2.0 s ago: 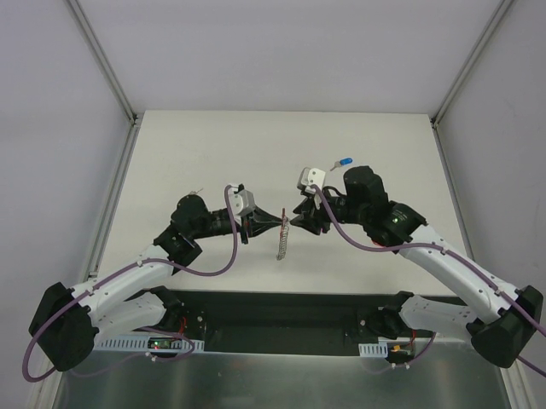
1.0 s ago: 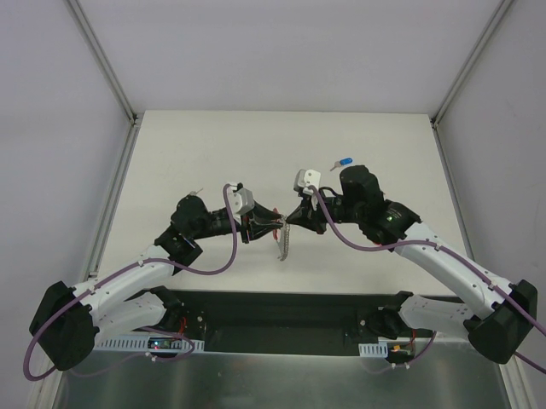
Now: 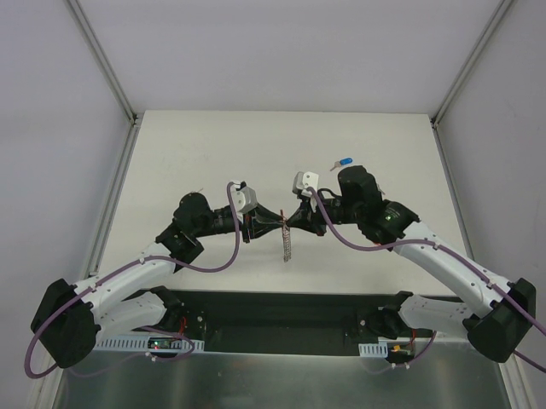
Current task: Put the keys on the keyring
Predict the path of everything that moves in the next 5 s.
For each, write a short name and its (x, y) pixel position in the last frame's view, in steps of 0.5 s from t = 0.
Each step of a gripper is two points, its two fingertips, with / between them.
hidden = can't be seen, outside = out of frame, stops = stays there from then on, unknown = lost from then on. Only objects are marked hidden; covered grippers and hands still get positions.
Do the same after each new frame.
metal keyring with coil and red tag: (286, 237) (285, 236) (283, 238) (283, 236) (284, 238) (263, 234) (247, 233) (237, 237) (234, 235) (233, 231) (233, 236)
robot's left gripper: (283, 218)/(284, 222) (284, 220)/(284, 223) (284, 220)/(284, 222) (284, 221)/(285, 223) (285, 222)/(285, 223) (264, 215)/(265, 216) (244, 221)/(244, 221) (234, 218)/(234, 218) (230, 216)/(230, 217) stops
robot's right gripper: (287, 223)/(287, 223) (287, 224)/(287, 224) (287, 224)/(287, 224) (287, 225)/(287, 225) (287, 225)/(288, 224) (295, 220)/(308, 196) (346, 206)/(373, 205) (370, 215)/(396, 226) (374, 181)/(393, 190) (377, 207)/(396, 218) (375, 208)/(394, 218)

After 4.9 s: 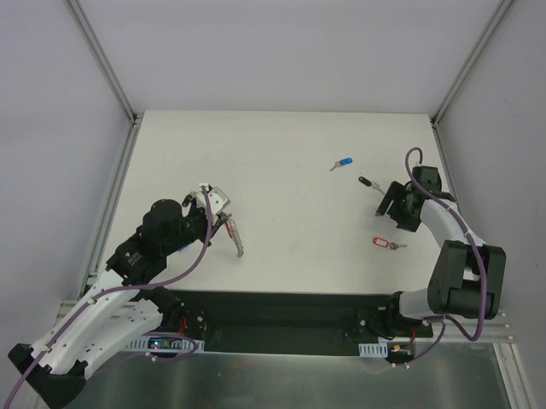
key with blue tag: (342, 163) (342, 163) (342, 163) (342, 163) (338, 167) (333, 195) (342, 221) hidden hidden (305, 239) (302, 240)
robot's right gripper: (378, 214)/(397, 225) (364, 166)/(376, 171) (347, 160)/(353, 163) (342, 161)/(346, 163) (344, 165)/(344, 165) (333, 184)/(333, 184) (357, 219)/(357, 219) (313, 240)/(313, 240) (282, 232)/(295, 236) (295, 218)/(308, 219) (299, 234)/(311, 235)

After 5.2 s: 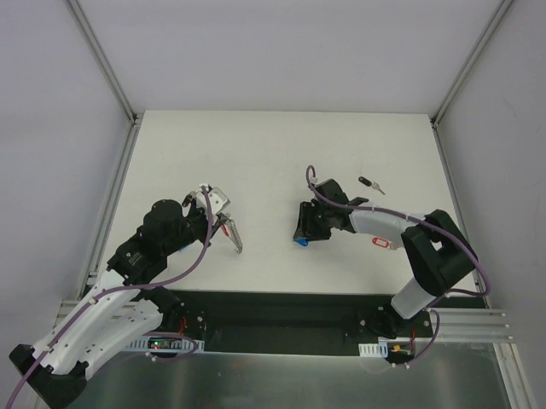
key with blue tag: (301, 241) (294, 245) (294, 244) (289, 247) (284, 248) (284, 247) (285, 246) stops
robot's right gripper: (294, 238)/(305, 239) (284, 244)/(295, 243) (294, 234)/(308, 231) (283, 245)/(297, 243) (277, 249)/(291, 245) (288, 231)/(295, 226) (286, 236)/(289, 232) (287, 239)/(289, 236) stops

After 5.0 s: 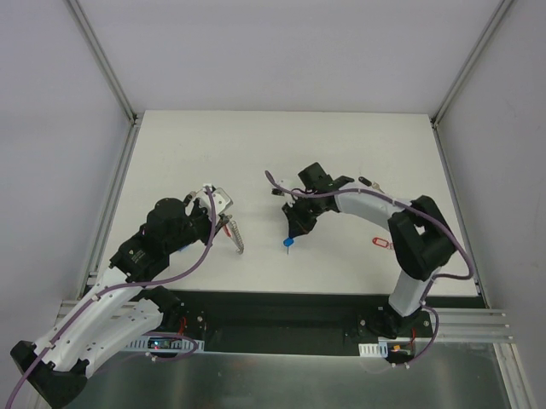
metal keyring with coil and red tag: (234, 234) (240, 240) (248, 240) (259, 240) (263, 243) (263, 248) (261, 249) (258, 251) (256, 248) (259, 247) (264, 251)
key with blue tag: (288, 244) (293, 220) (295, 221) (293, 228) (284, 235) (277, 237) (273, 238) (272, 238) (271, 239) (272, 240) (278, 243)
robot's left gripper: (229, 217)/(229, 218) (235, 222)/(235, 222) (246, 210)/(246, 210) (261, 220)/(261, 220) (263, 232)/(263, 233) (262, 234)/(262, 235) (261, 233)/(262, 233) (259, 236)/(259, 237) (255, 238)/(255, 238) (258, 234)/(258, 235) (263, 238)/(263, 238)
robot's right gripper: (290, 235)/(290, 235) (295, 214)/(295, 214) (300, 198)/(300, 198) (291, 212)/(291, 212) (283, 229)/(283, 229) (274, 231)/(274, 231) (272, 232)/(272, 232) (269, 232)/(269, 232) (270, 235)/(270, 235) (272, 236)/(272, 236) (278, 237)/(278, 237)

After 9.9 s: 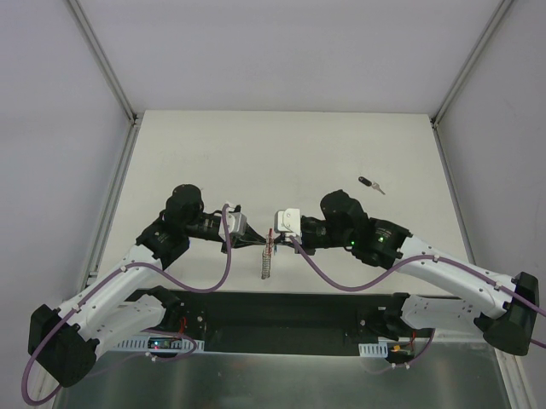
metal keyring with coil and red tag: (268, 254) (266, 253) (266, 253) (267, 253) (268, 252) (269, 251) (269, 248) (267, 243) (270, 243) (278, 251) (281, 253)
key with blue tag: (276, 247) (275, 247) (274, 247) (274, 248) (273, 246) (274, 243) (273, 240) (274, 235) (275, 234) (280, 238) (283, 241)
robot's left gripper: (267, 240)/(267, 241) (267, 240)/(267, 241) (267, 240)/(267, 241) (267, 241)/(267, 241) (268, 240)/(268, 241) (269, 237)/(269, 237) (268, 231)/(268, 232) (265, 226)/(266, 227) (265, 216)/(266, 221) (263, 216)/(268, 230) (278, 221)/(278, 236)
robot's right gripper: (275, 241)/(275, 241) (274, 243)/(274, 243) (274, 243)/(274, 243) (273, 243)/(273, 243) (270, 240)/(270, 240) (271, 238)/(271, 238) (271, 234)/(271, 234) (271, 233)/(271, 233) (274, 230)/(274, 230) (281, 231)/(281, 231) (283, 235)/(283, 235)

